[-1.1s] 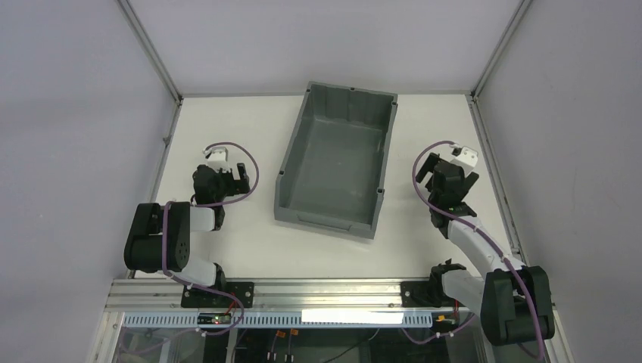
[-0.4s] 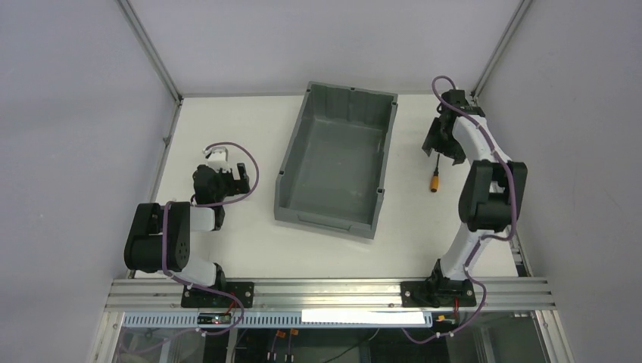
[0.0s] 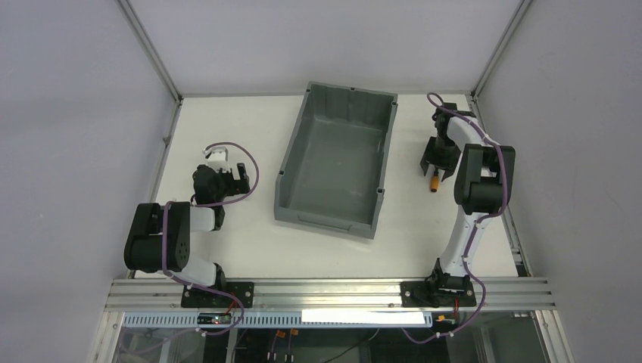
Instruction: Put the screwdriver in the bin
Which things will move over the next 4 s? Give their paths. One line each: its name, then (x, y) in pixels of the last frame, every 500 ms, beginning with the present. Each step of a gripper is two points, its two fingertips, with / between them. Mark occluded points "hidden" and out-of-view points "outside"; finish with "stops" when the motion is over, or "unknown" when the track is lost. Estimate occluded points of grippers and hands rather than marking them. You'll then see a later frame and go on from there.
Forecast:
orange-handled screwdriver: (435, 174) (437, 168) (415, 133) (343, 135) (340, 165) (338, 166) (331, 164) (326, 160) (322, 157)
right gripper: (424, 174)/(443, 180) (430, 173)/(439, 176) (408, 138)/(417, 141) (337, 141)/(346, 144) (331, 169)/(344, 172) (322, 169)/(349, 174) (353, 145)/(383, 150) (417, 150)/(444, 160) (417, 171)/(449, 181)

